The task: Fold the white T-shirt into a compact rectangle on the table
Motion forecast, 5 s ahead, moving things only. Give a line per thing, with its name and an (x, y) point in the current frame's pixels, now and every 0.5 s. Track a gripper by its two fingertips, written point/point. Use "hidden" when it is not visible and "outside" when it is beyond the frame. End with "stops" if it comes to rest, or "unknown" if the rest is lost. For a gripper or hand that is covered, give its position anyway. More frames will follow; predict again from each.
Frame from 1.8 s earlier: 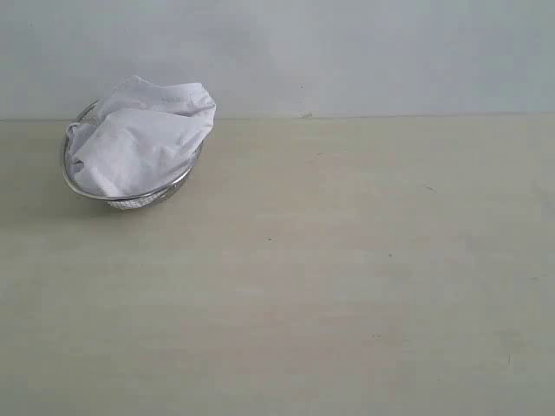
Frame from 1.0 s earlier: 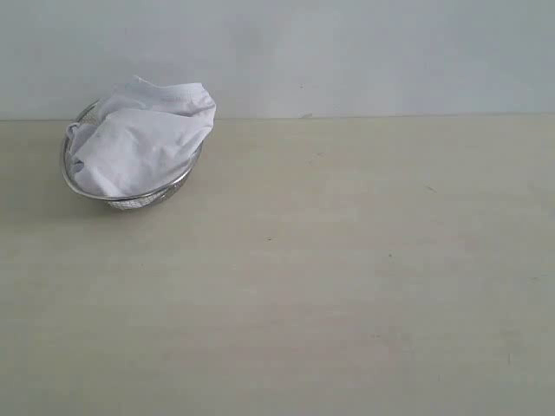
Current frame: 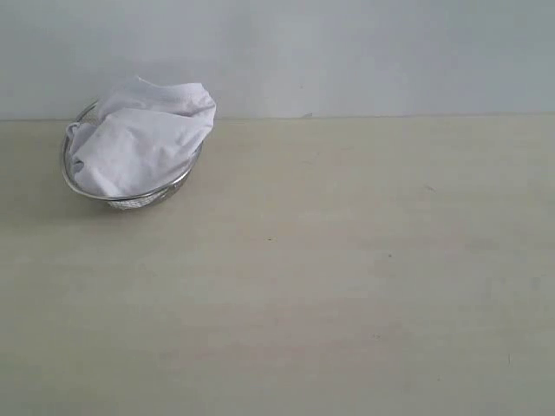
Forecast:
white T-shirt: (140, 139) (140, 139) (140, 139) (140, 139) (140, 139) (140, 139) (140, 139) (146, 142) (127, 144) (127, 74) (168, 18)
wire mesh basket: (133, 151) (133, 151) (133, 151) (133, 151) (133, 151) (133, 151) (133, 151) (136, 148) (115, 147) stops
robot's left gripper: outside (13, 36)/(17, 36) (75, 99)/(79, 100) (92, 94)/(95, 94) (87, 82)/(90, 82) (97, 71)/(130, 75) (112, 139)/(159, 142) (127, 168)/(170, 167) (119, 175)/(136, 174) (112, 97)/(124, 95) outside
robot's right gripper: outside outside outside (541, 131)/(541, 131) (475, 140)/(475, 140) (427, 163)/(427, 163) (425, 166)/(425, 166) (425, 164)/(425, 164) (425, 164)/(425, 164) (426, 161)/(426, 161) (428, 153)/(429, 153)

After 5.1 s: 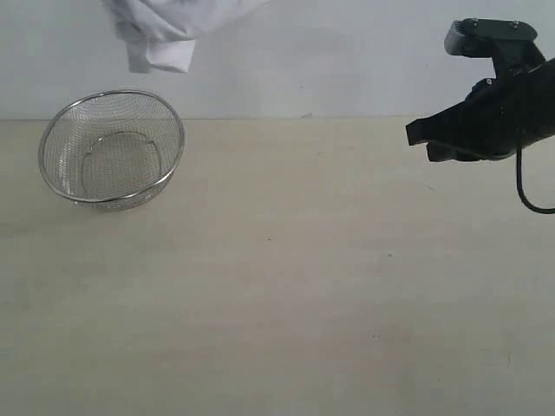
white T-shirt: (178, 9) (212, 111) (268, 152) (336, 195) (345, 237) (347, 245) (347, 245) (347, 247) (347, 246) (334, 226) (321, 183)
robot's left gripper: outside (206, 98)/(221, 95) (272, 160)/(288, 164) (316, 166)/(364, 176) (292, 125)/(317, 130) (191, 64)/(195, 65) (106, 123)/(110, 125) (98, 136)/(102, 137) stops
robot's right gripper: (428, 153)/(429, 153) (478, 136)/(479, 136) (475, 138)/(475, 138) (472, 142)/(472, 142) (442, 145)/(442, 145) (302, 162)/(341, 156) (314, 185)/(341, 178) (318, 202)/(345, 194) (322, 185)/(323, 185) (317, 218)/(337, 212) (298, 107)/(298, 107)

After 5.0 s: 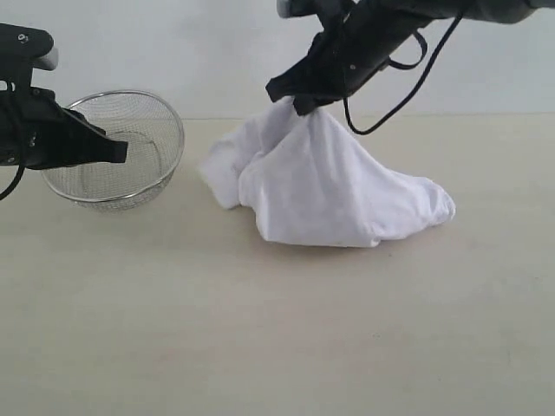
white T-shirt: (321, 183) (335, 176) (349, 199) (357, 233) (371, 273) (381, 284) (380, 282) (381, 283) (396, 274) (416, 281) (416, 304)
robot's left gripper: (99, 137)/(103, 137) (99, 137)/(103, 137) (97, 136)/(101, 137) (103, 149)/(106, 150) (119, 154)/(123, 155) (138, 153)/(141, 154) (178, 178)/(181, 178) (187, 164)/(190, 164) (187, 164)/(190, 164) (187, 164)/(190, 164) (192, 160)/(195, 160)
robot's right gripper: (298, 107)/(298, 107) (327, 88)/(327, 87) (362, 135)/(362, 135) (406, 201)/(406, 201) (464, 296)/(464, 296) (467, 301)/(530, 299) (436, 164)/(497, 169) (370, 189)/(416, 197) (425, 165)/(426, 165) (532, 226)/(533, 226) (492, 295)/outside

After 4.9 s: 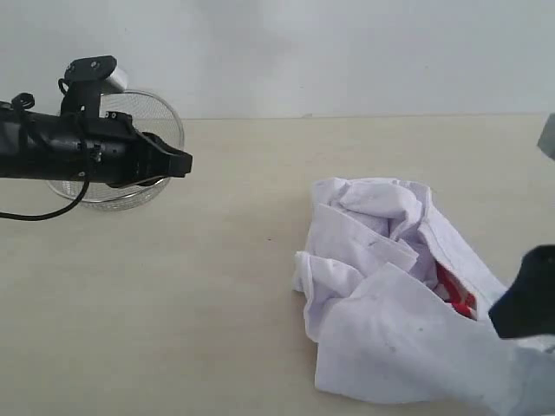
white T-shirt: (416, 303) (416, 305) (416, 305) (416, 304) (415, 304) (401, 295) (383, 284) (362, 270) (335, 253) (308, 236) (306, 241)
robot's left gripper: (188, 162)/(190, 163) (274, 180)/(277, 181) (366, 204)/(368, 206) (321, 245)/(323, 247) (287, 229)/(289, 231) (352, 250)/(354, 253) (312, 260)/(314, 262) (234, 276)/(237, 278) (199, 320)/(203, 322) (138, 353)/(142, 354) (179, 218)/(183, 219)
robot's right gripper: (501, 335)/outside (484, 223)/(542, 222) (426, 257)/(473, 257) (421, 266)/(466, 265) (432, 246)/(433, 246) (447, 226)/(448, 226) (443, 197)/(444, 197) (408, 171)/(409, 171) (362, 125)/(362, 125) (335, 88)/(336, 88) (352, 105)/(407, 83)

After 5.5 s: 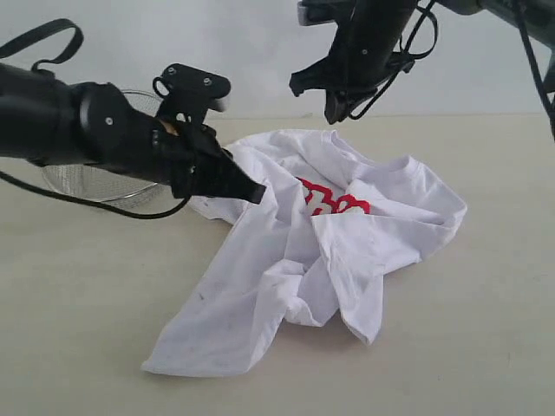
robot's left gripper: (235, 179)/(238, 181) (199, 176)/(202, 177) (201, 128)/(203, 129) (246, 148)/(248, 148) (251, 166)/(253, 166) (251, 177)/(253, 177) (251, 168)/(253, 168) (253, 128)/(255, 129) (240, 177)/(242, 178) (250, 218)/(252, 219) (252, 244)/(254, 245)
robot's right gripper: (328, 119)/(331, 118) (333, 167)/(334, 167) (324, 205)/(325, 205) (319, 206)/(320, 206) (320, 222)/(321, 222) (348, 232)/(349, 232) (407, 331)/(408, 330) (413, 273)/(414, 272) (355, 273)/(396, 258) (347, 288)/(387, 268) (374, 279)/(378, 277)

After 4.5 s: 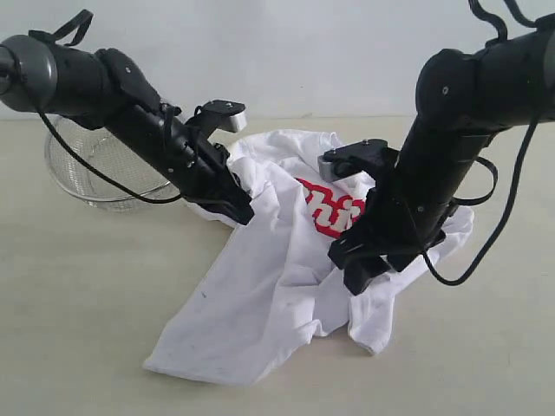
white T-shirt: (304, 250) (308, 253) (315, 256) (328, 257) (340, 258) (349, 263) (351, 264) (351, 264) (351, 265) (350, 263) (349, 259)
robot's left gripper: (250, 218)/(252, 219) (252, 244)/(254, 245) (259, 247)/(261, 248) (259, 246)/(261, 247) (259, 247)/(261, 247) (259, 246)/(261, 247) (254, 202)/(256, 203) (248, 298)/(250, 299) (230, 333)/(232, 334) (182, 386)/(185, 387) (164, 390)/(167, 392)
robot's right gripper: (347, 288)/(387, 268) (374, 279)/(378, 277) (473, 278)/(473, 278) (553, 238)/(553, 238) outside outside (487, 222)/(487, 222) (456, 203)/(456, 203) (429, 212)/(429, 212) (432, 220)/(432, 220) (439, 186)/(439, 186)

